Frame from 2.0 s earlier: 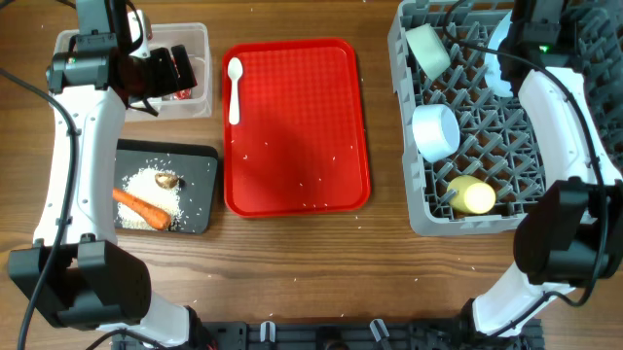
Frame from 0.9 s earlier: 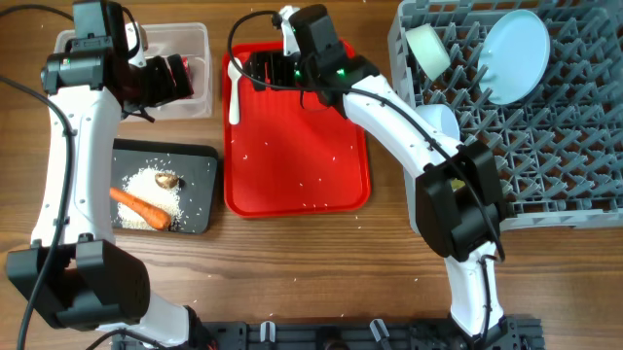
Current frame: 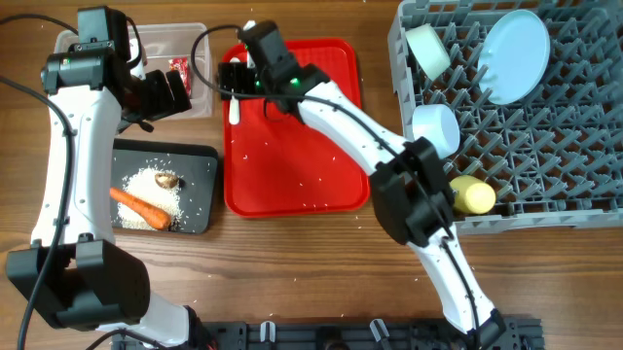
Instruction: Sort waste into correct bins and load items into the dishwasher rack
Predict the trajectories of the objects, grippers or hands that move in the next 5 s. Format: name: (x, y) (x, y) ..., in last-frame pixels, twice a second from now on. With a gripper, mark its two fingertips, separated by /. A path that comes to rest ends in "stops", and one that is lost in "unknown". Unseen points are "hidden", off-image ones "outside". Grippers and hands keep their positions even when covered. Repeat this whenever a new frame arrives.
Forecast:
white plastic spoon: (235, 89) (235, 89) hidden hidden hidden (235, 89) (246, 88) (272, 91) (275, 91) (278, 94) (310, 100)
robot's left gripper: (135, 119)/(184, 102) (135, 125)/(185, 109) (134, 127)/(184, 111) (133, 129)/(183, 112) (233, 93)/(272, 88) (236, 90)/(273, 85) (246, 97)/(281, 94) (264, 119)/(305, 119) (134, 88)/(183, 65) (135, 95)/(183, 73) (134, 98)/(185, 74)
robot's right gripper: (217, 82)/(255, 78) (236, 95)/(267, 94) (227, 104)/(259, 100) (230, 106)/(256, 102) outside/(433, 9) (374, 8)/(419, 19) (374, 13)/(420, 22) (368, 1)/(413, 6) (261, 104)/(292, 85) (282, 102)/(287, 99) (296, 126)/(300, 123)

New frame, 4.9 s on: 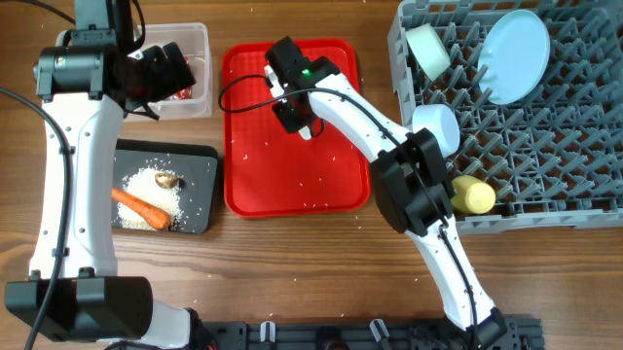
white plastic spoon: (288, 107) (395, 74) (475, 72) (478, 109) (463, 128) stops
robot's left gripper: (134, 98)/(184, 74) (134, 98)/(185, 74) (134, 91)/(184, 68) (134, 93)/(184, 69) (134, 93)/(184, 69) (134, 93)/(185, 69) (135, 93)/(185, 69) (135, 93)/(185, 69) (144, 77)/(197, 58) (150, 196)/(191, 180) (146, 193)/(190, 180)
robot's right gripper: (294, 122)/(298, 119) (355, 66)/(361, 64) (478, 84)/(493, 83) (485, 84)/(490, 83) (448, 82)/(490, 83) (468, 78)/(531, 86) (442, 181)/(490, 183) (446, 178)/(496, 177) stops

